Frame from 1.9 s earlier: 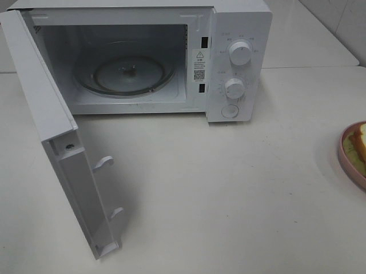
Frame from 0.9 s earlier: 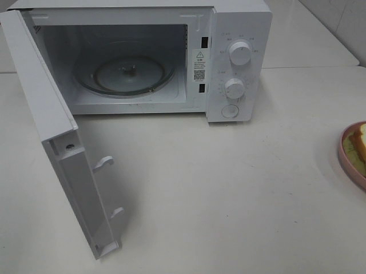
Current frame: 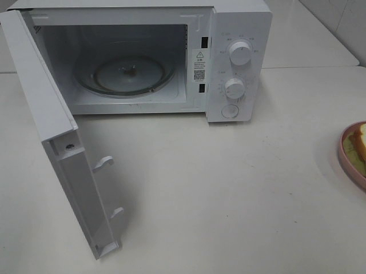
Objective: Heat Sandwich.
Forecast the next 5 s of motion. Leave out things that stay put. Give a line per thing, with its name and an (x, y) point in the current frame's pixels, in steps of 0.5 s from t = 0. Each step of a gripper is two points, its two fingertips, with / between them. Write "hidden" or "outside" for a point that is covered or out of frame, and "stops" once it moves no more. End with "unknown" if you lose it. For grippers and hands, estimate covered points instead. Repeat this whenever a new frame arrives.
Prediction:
white microwave door: (56, 128) (56, 128) (56, 128) (56, 128) (56, 128) (56, 128) (56, 128) (56, 128) (70, 122) (84, 115) (102, 100)
black robot gripper: outside outside outside outside outside outside outside outside outside (57, 95)/(53, 134) (101, 86)/(110, 129)

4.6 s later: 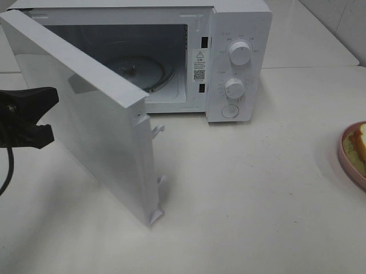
white microwave door: (87, 114) (105, 97) (115, 83) (117, 74) (117, 72) (117, 72) (117, 69) stops
black robot gripper: (57, 95)/(53, 134) (112, 84)/(124, 128) (142, 64)/(169, 101) (150, 45)/(185, 74) (153, 45)/(190, 67) (153, 45)/(191, 66) (154, 43)/(192, 63) (167, 48)/(200, 63) (187, 55)/(211, 67) (179, 89)/(191, 103) (76, 79)/(82, 91)

